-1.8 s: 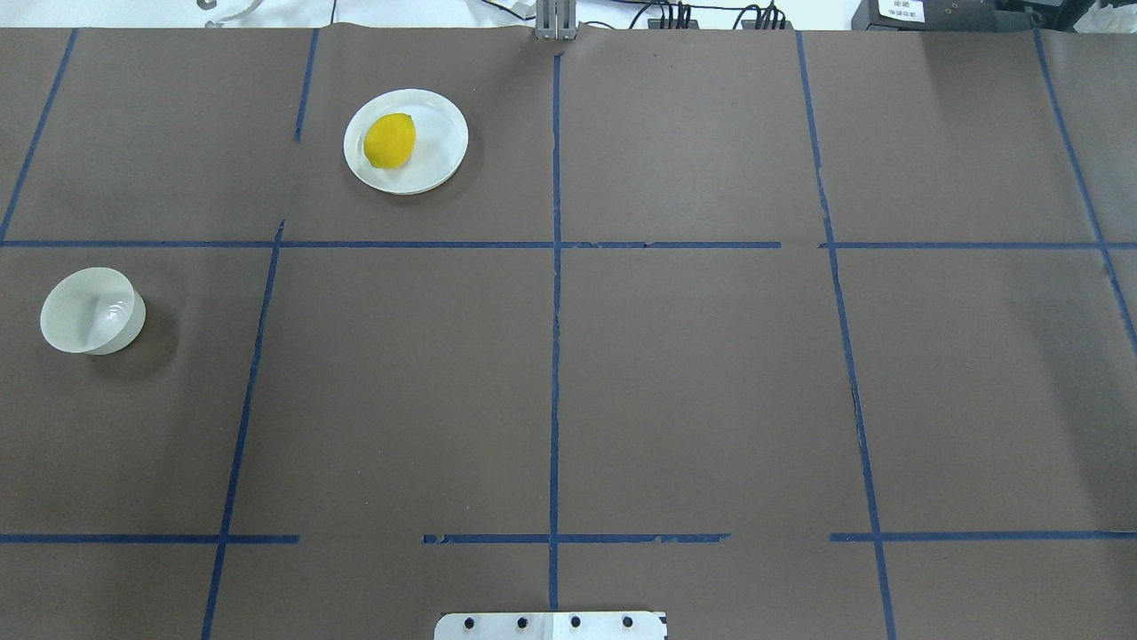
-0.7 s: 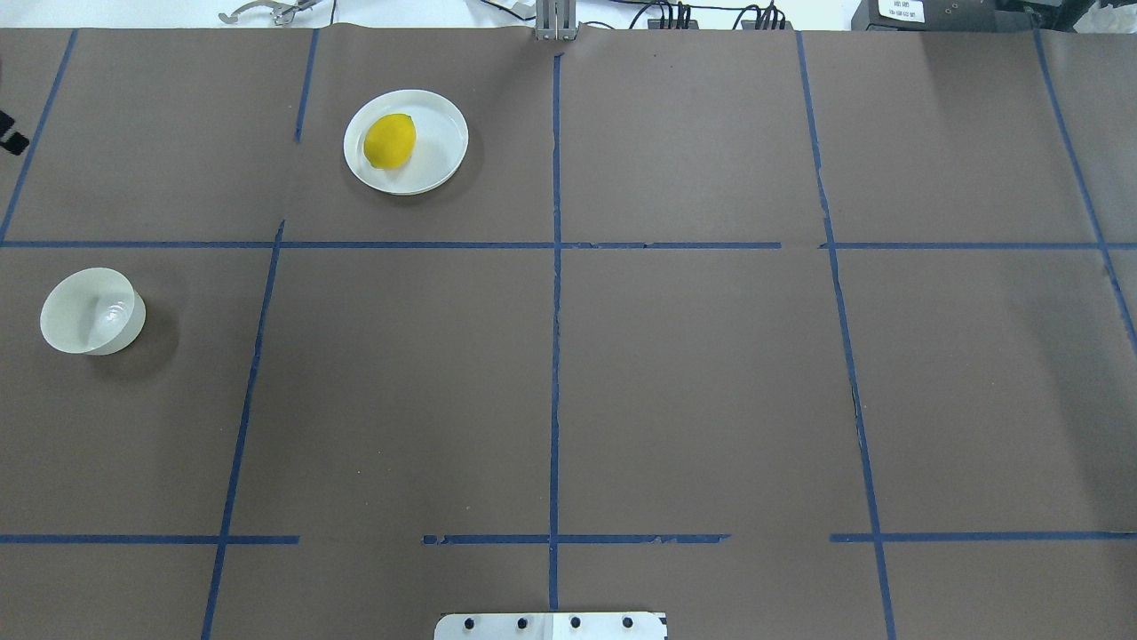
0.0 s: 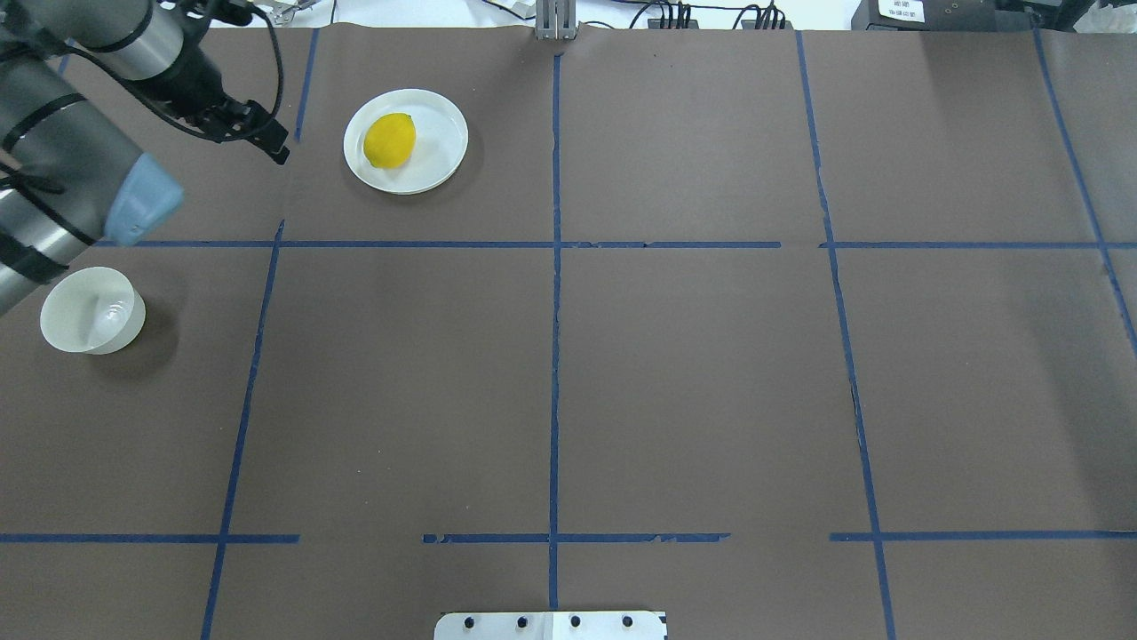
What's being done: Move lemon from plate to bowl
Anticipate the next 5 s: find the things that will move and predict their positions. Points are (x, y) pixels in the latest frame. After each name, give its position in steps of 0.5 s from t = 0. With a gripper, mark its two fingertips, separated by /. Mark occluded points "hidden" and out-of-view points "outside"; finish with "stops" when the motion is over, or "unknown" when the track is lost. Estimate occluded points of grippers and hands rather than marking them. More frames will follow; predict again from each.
yellow lemon: (389, 140) (389, 140) (389, 140) (387, 138) (355, 125) (251, 137) (161, 180) (60, 266) (60, 287) (95, 312) (93, 313)
black robot gripper: (284, 156)/(247, 117) (359, 145)/(322, 110) (413, 139)/(377, 107) (414, 141)/(378, 113) (381, 128)/(347, 103) (280, 139)/(246, 112) (194, 183)/(161, 153) (95, 271)/(58, 243) (94, 288)/(56, 262) (108, 291)/(71, 267) (107, 281)/(70, 256)

